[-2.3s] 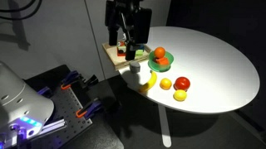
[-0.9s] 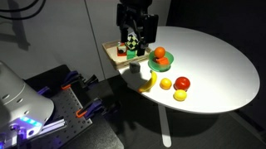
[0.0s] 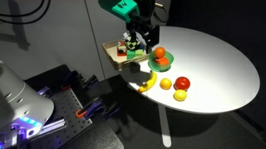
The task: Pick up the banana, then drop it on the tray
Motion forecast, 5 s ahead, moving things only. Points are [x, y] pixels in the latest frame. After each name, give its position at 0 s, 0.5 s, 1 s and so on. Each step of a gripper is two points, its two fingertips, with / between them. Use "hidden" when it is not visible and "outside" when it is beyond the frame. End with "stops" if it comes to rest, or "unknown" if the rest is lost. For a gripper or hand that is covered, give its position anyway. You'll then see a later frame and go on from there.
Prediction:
gripper: [148, 53]/[135, 43] [148, 55]/[134, 45] [148, 55]/[135, 46] [148, 62]/[135, 52] [148, 67]/[136, 58] [150, 71]/[138, 63] [153, 74]/[142, 66] [155, 77]/[143, 70] [156, 80]/[145, 73] [156, 82]/[145, 74] [156, 84]/[145, 76]

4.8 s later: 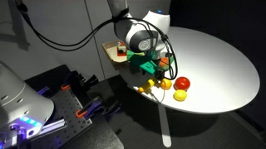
yellow banana: [150, 83] [148, 82] [148, 82] [150, 80] [149, 73] [147, 65] [145, 61] [144, 60] [142, 59] [140, 56] [136, 54]
gripper: [156, 83]/[145, 75] [154, 83]/[147, 79] [154, 84]/[149, 80] [157, 81]/[152, 77] [158, 75]/[152, 72] [155, 66]/[150, 63] [153, 60]/[147, 57] [152, 61]/[147, 57] [152, 61]/[147, 57] [150, 58]/[144, 55] [145, 53]/[139, 51]

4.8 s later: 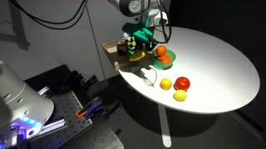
yellow banana: [139, 55] [133, 51] [128, 48] [122, 46] [119, 46] [119, 50] [120, 55] [121, 58] stops
gripper: [147, 55]/[142, 52] [141, 52]/[136, 49] [135, 49]/[130, 47] [130, 47]/[125, 45] [125, 48]/[121, 46] [124, 51]/[121, 48] [126, 52]/[122, 49] [128, 51]/[122, 46] [131, 46]/[124, 41] [135, 39]/[127, 33] [135, 34]/[125, 29]

